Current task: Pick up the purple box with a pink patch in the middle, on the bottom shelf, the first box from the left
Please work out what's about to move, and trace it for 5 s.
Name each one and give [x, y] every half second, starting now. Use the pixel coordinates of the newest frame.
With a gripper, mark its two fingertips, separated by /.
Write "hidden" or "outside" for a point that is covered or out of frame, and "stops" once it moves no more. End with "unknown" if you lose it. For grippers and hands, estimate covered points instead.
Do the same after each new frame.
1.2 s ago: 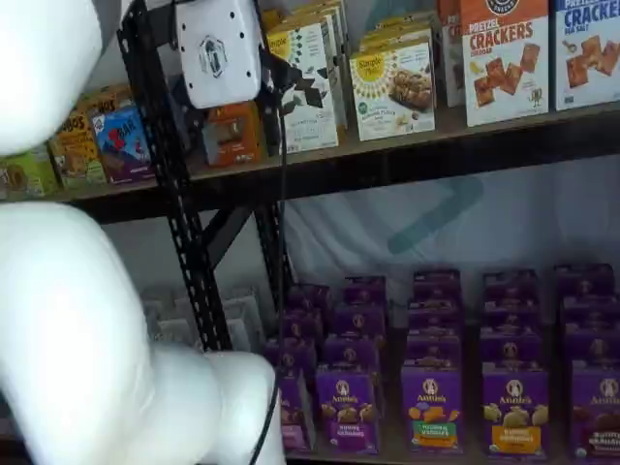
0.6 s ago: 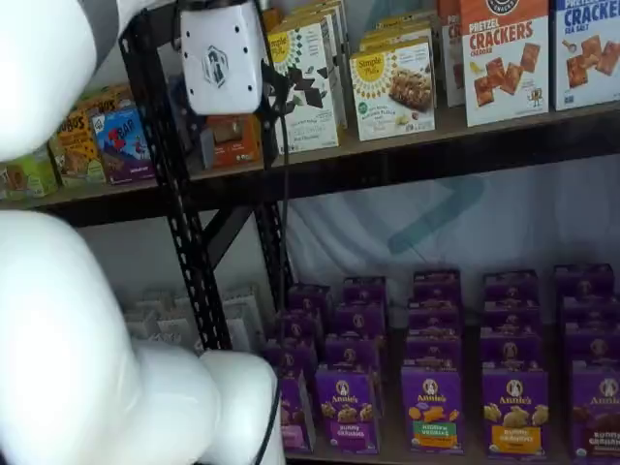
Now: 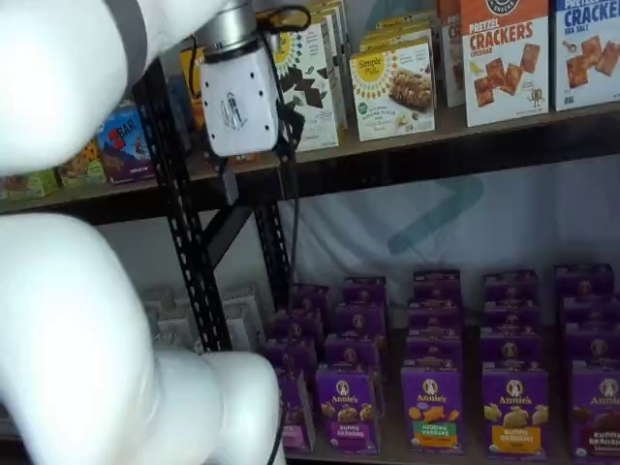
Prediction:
gripper: [233, 196]/[285, 191] [244, 224]/[293, 223] [259, 261]/[306, 259] [264, 294]/[309, 293] [268, 319]/[311, 317] [269, 333]/[310, 333] [269, 351]/[310, 354] [263, 367]/[303, 372] [265, 379]/[304, 381] [273, 385]/[310, 384] [266, 385]/[302, 385]

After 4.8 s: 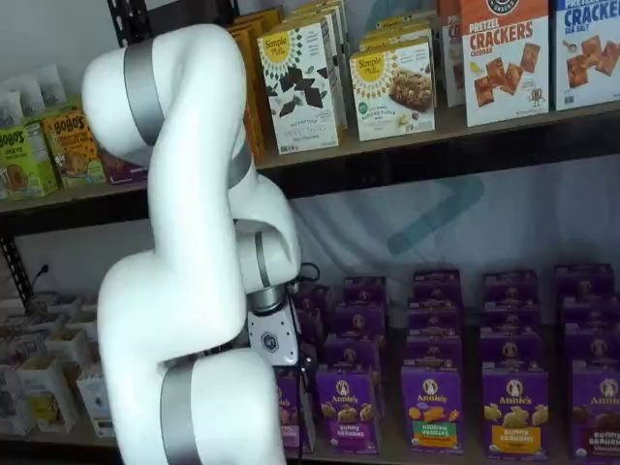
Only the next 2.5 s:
gripper: [269, 385]/[305, 384] [264, 385]/[299, 386] [259, 379]/[293, 382] [261, 373]/[294, 375] [267, 363]/[299, 365] [268, 357]/[300, 359]

